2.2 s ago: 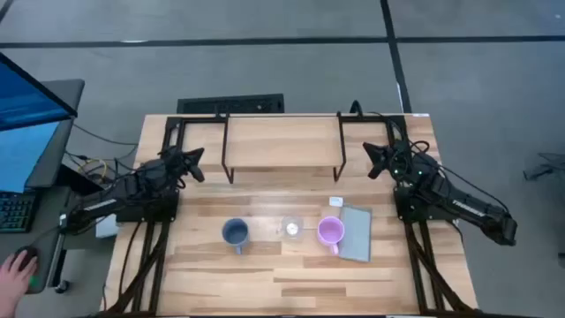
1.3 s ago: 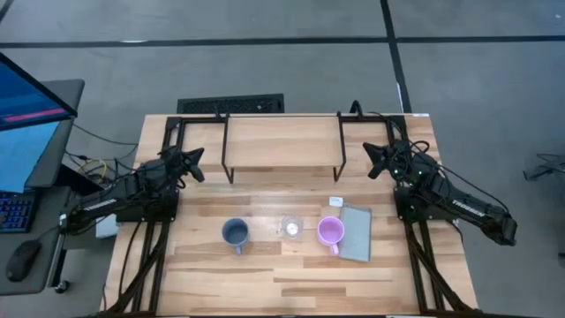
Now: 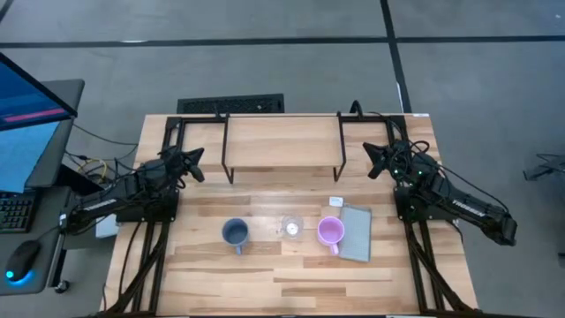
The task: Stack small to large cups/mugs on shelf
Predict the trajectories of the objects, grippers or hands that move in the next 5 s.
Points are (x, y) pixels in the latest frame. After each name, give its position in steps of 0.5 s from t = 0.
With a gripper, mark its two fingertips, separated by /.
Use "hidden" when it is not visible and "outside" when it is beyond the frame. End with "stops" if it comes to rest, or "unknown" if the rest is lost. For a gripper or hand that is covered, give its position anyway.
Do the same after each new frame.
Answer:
robot's left gripper: (205, 150)/(205, 150) (205, 150)/(205, 150) (205, 150)/(205, 150) (205, 150)/(205, 150) (203, 148)/(203, 148) (206, 150)/(207, 151) (209, 154)/(211, 161) (215, 164)/(217, 171) (222, 185)/(223, 193) (230, 215)/(231, 220) (233, 217)/(234, 223)

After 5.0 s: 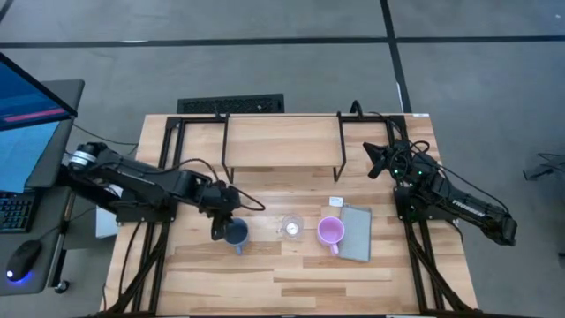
blue-gray mug: (236, 234) (236, 234) (236, 234) (236, 234) (236, 234) (237, 234) (237, 234) (237, 234) (239, 222) (244, 184) (248, 146)
robot's left gripper: (233, 217)/(234, 223) (233, 218)/(234, 223) (235, 214)/(235, 220) (235, 216)/(235, 222) (238, 219)/(238, 219) (239, 215)/(239, 219) (237, 218)/(238, 223) (240, 222)/(240, 223) (244, 214)/(244, 214) (248, 171)/(248, 171) (243, 128)/(243, 129)

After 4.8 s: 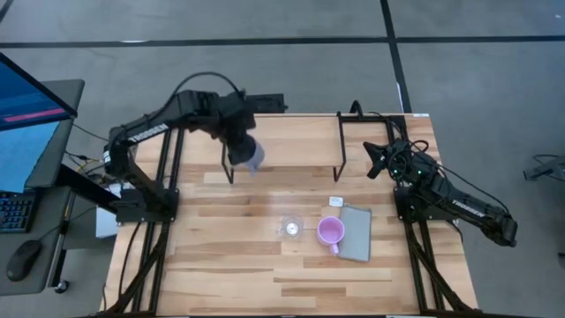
blue-gray mug: (247, 153) (248, 135) (260, 132) (258, 131) (243, 139) stops
robot's left gripper: (245, 140)/(245, 140) (246, 123)/(246, 124) (257, 121)/(257, 121) (255, 121)/(255, 121) (240, 127)/(240, 127) (241, 127)/(241, 128) (239, 130)/(239, 130) (242, 133)/(242, 133) (241, 133)/(242, 136) (241, 131)/(244, 139) (239, 127)/(243, 140)

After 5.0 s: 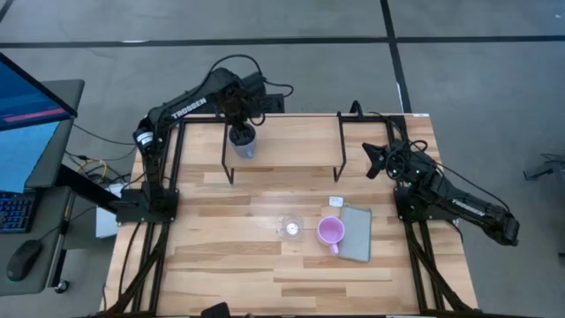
robot's left gripper: (239, 127)/(243, 140) (244, 122)/(249, 134) (240, 118)/(246, 130) (228, 108)/(233, 122) (225, 107)/(229, 120) (227, 104)/(229, 112) (215, 109)/(216, 112) (211, 127)/(212, 129) (211, 142)/(212, 143) (211, 150)/(211, 152) (209, 154)/(209, 156)

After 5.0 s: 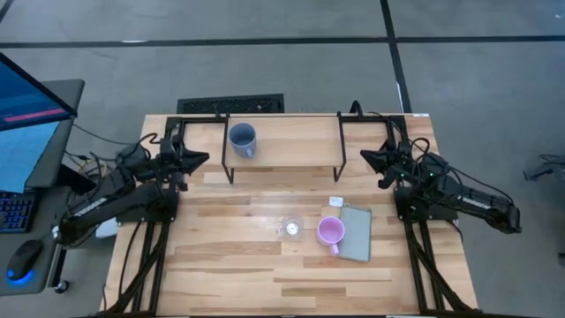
robot's right gripper: (361, 152)/(361, 151) (361, 153)/(361, 148) (363, 153)/(362, 146) (368, 156)/(366, 148) (368, 161)/(365, 150) (353, 176)/(351, 165) (346, 194)/(345, 184) (340, 216)/(340, 207) (337, 227)/(337, 218) (327, 228)/(326, 219) (328, 224)/(328, 215)

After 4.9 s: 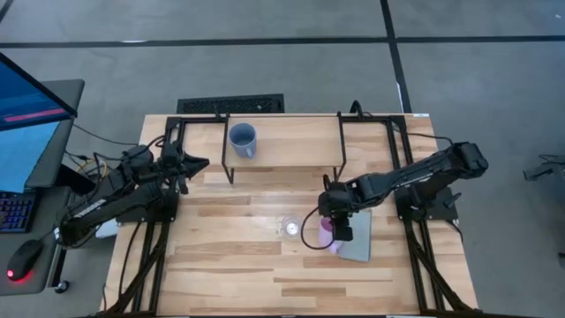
purple mug: (332, 235) (332, 251) (328, 258) (328, 255) (331, 253) (328, 257) (328, 261) (327, 253) (325, 245) stops
robot's right gripper: (329, 224)/(329, 215) (323, 222)/(322, 213) (327, 227)/(326, 218) (329, 233)/(327, 224) (339, 239)/(336, 230) (334, 245)/(331, 235) (334, 248)/(332, 239) (336, 246)/(334, 236) (337, 251)/(334, 241) (329, 253)/(327, 243) (327, 262)/(325, 252)

